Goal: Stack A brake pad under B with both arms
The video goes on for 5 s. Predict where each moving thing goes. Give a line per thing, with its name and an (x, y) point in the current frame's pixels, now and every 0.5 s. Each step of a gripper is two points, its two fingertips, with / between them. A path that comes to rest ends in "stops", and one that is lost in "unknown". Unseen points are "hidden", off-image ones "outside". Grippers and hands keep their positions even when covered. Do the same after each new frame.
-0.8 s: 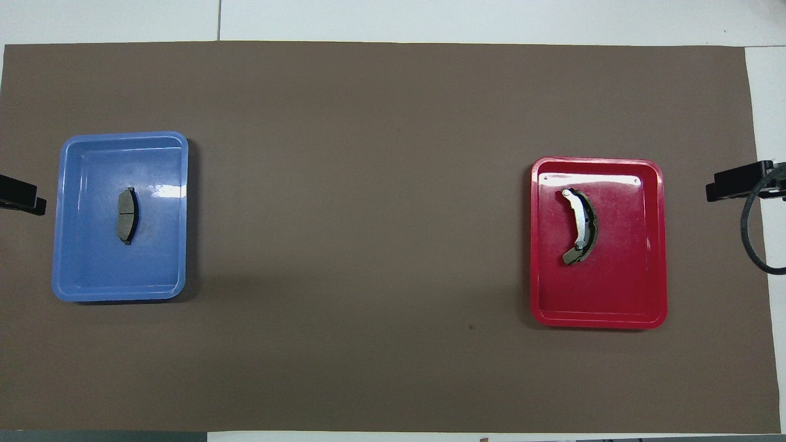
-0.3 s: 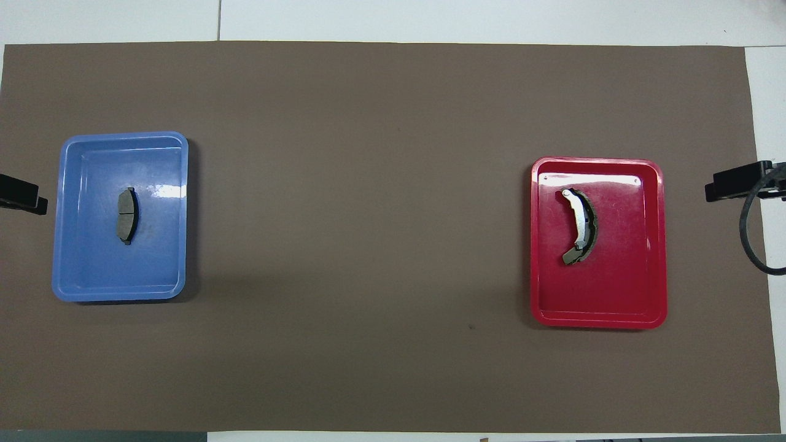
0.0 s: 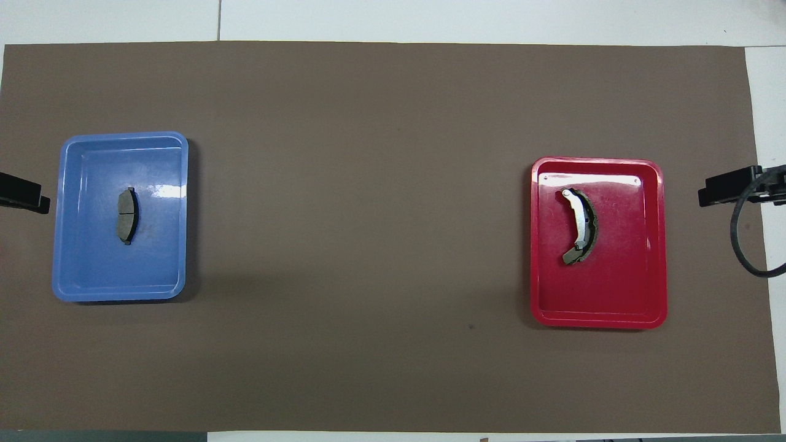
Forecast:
small dark brake pad: (126, 215) (126, 215) (126, 215) (126, 215) (126, 215) (124, 215) (120, 201) (219, 203) (282, 207) (335, 211) (338, 210)
curved brake shoe with silver rib: (580, 226) (580, 226) (580, 226) (580, 226) (580, 226) (590, 217) (634, 195) (640, 193) (639, 192) (637, 190) (575, 188)
robot's left gripper: (36, 203)/outside (60, 185)/outside (112, 186)/(60, 185) (126, 196)/(81, 195) (137, 210)/(95, 210) (130, 211)/(110, 211) (119, 199)/(100, 198) (227, 194)/(207, 194) (316, 202)/(298, 204) (341, 203)/(324, 204) (361, 207)/(319, 207)
robot's right gripper: (778, 195)/(708, 197) (698, 198)/(639, 202) (621, 218)/(576, 221) (608, 226)/(570, 229) (600, 228)/(573, 230) (601, 224)/(582, 226) (649, 200)/(625, 202) (659, 198)/(635, 200) (657, 197)/(632, 199) (655, 196)/(631, 198) (646, 196)/(622, 198)

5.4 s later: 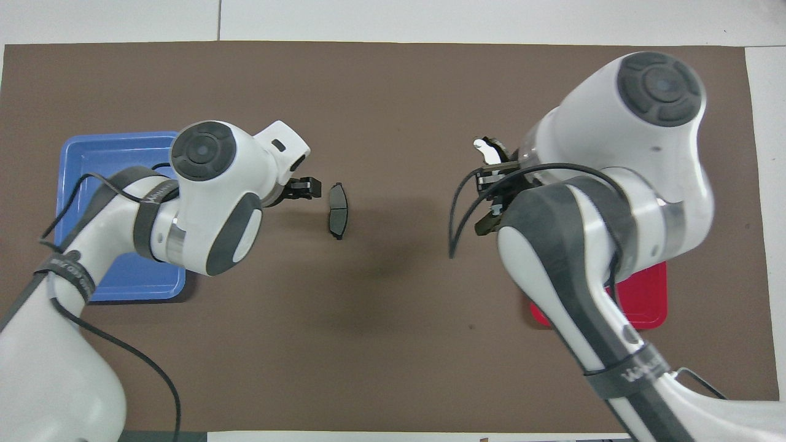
curved brake shoe with silver rib: (496, 185) hidden hidden hidden hidden hidden hidden hidden (340, 211) stops
robot's left gripper: (308, 189)/(263, 191) (183, 184)/(132, 184) (90, 181)/(28, 185) (44, 193)/outside (43, 204)/outside (36, 204)/outside stops
robot's right gripper: (521, 191)/(498, 193) (391, 197)/(370, 196) (357, 203)/(337, 202) (364, 211)/(345, 212) (362, 211)/(343, 212) (358, 212)/(339, 212) (360, 214)/(333, 215) (409, 185)/(361, 187) (655, 169)/(590, 165) outside/(750, 216) outside/(752, 209)

